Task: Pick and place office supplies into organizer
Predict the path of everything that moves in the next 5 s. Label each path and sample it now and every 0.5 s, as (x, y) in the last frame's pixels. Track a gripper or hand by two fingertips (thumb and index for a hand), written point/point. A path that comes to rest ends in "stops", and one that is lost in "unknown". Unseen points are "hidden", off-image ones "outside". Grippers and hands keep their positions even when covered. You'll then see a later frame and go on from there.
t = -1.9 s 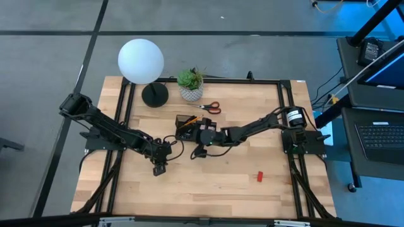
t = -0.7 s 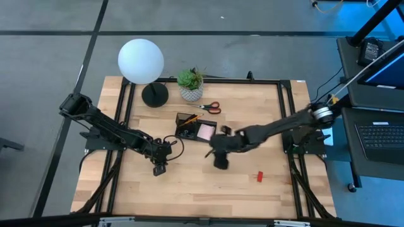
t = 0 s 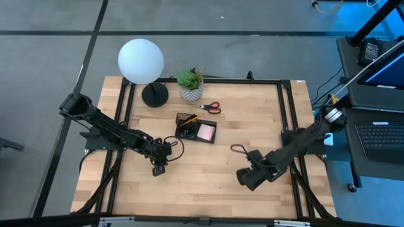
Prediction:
small red eraser: hidden hidden hidden hidden hidden hidden (203, 145) (192, 137) (191, 133) (190, 130) (190, 130)
robot's right gripper: (249, 177)/(257, 174) (258, 176)/(266, 175) (256, 177)/(263, 177) (258, 176)/(263, 176) (257, 174)/(259, 173) (235, 162)/(237, 161) (203, 146)/(203, 143) (192, 139)/(192, 136) (190, 132)/(191, 129) stops

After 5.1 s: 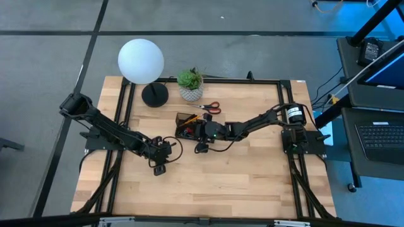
robot's right gripper: (190, 133)/(191, 128) (193, 135)/(194, 127) (215, 111)/(216, 103) (217, 104)/(218, 97) (215, 108)/(214, 102) (214, 111)/(214, 105) (215, 113)/(214, 107) (216, 114)/(216, 110) (217, 113)/(216, 111) (220, 111)/(220, 109) (223, 113)/(222, 110)

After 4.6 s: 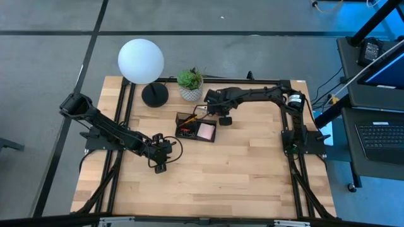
red and black scissors: (210, 109) (208, 101) (206, 95) (203, 100) (201, 106) (199, 109) stops
robot's right gripper: (220, 111)/(220, 109) (223, 111)/(222, 109) (223, 95)/(223, 92) (213, 97)/(211, 96) (211, 101)/(208, 100) (210, 103)/(207, 102) (208, 104)/(205, 104) (206, 107)/(204, 106) (206, 107)/(203, 107) (206, 108)/(201, 107) (205, 109)/(200, 108)

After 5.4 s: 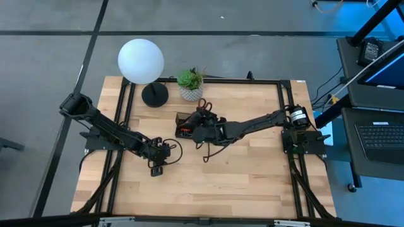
red and black scissors: (199, 110) (199, 110) (200, 110) (202, 111) (204, 111) (205, 111) (207, 110) (210, 106) (213, 102) stops
robot's left gripper: (166, 159)/(166, 163) (166, 159)/(166, 163) (166, 159)/(166, 163) (166, 159)/(166, 163) (166, 159)/(166, 163) (166, 159)/(166, 163) (166, 159)/(166, 163) (167, 158)/(167, 162) (169, 153)/(170, 157) stops
robot's right gripper: (203, 109)/(197, 107) (201, 111)/(199, 106) (204, 113)/(204, 106) (212, 99)/(214, 92) (213, 101)/(215, 94) (213, 101)/(215, 95) (212, 104)/(214, 98) (221, 95)/(220, 89) (221, 94)/(220, 88) (220, 98)/(217, 93) (222, 98)/(220, 93)

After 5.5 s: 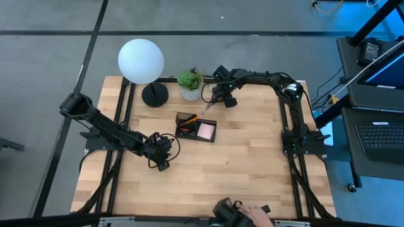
operator's hand: (239, 210)/(238, 204) (240, 219)/(240, 214) (242, 225)/(243, 222) outside outside outside outside outside outside outside outside
robot's right gripper: (222, 102)/(220, 97) (222, 103)/(221, 101) (225, 109)/(224, 107) (225, 112)/(225, 110) (229, 104)/(228, 102) (227, 103)/(226, 102) (228, 101)/(228, 100) (231, 101)/(233, 100) (230, 105)/(233, 102) (229, 107)/(233, 104) (228, 108)/(232, 105)

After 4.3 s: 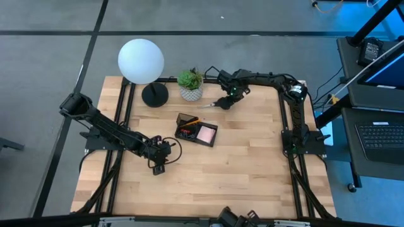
red and black scissors: (215, 104) (214, 104) (213, 104) (213, 104) (214, 106) (215, 108) (214, 107) (212, 104) (202, 99) (193, 106) (190, 111)
robot's right gripper: (229, 106)/(234, 103) (229, 107)/(234, 105) (225, 108)/(229, 106) (226, 110)/(230, 107) (228, 110)/(229, 109) (229, 108)/(229, 107) (227, 102)/(228, 101) (228, 89)/(228, 88) (212, 89)/(212, 88) (200, 95)/(200, 94) (197, 102)/(197, 102)

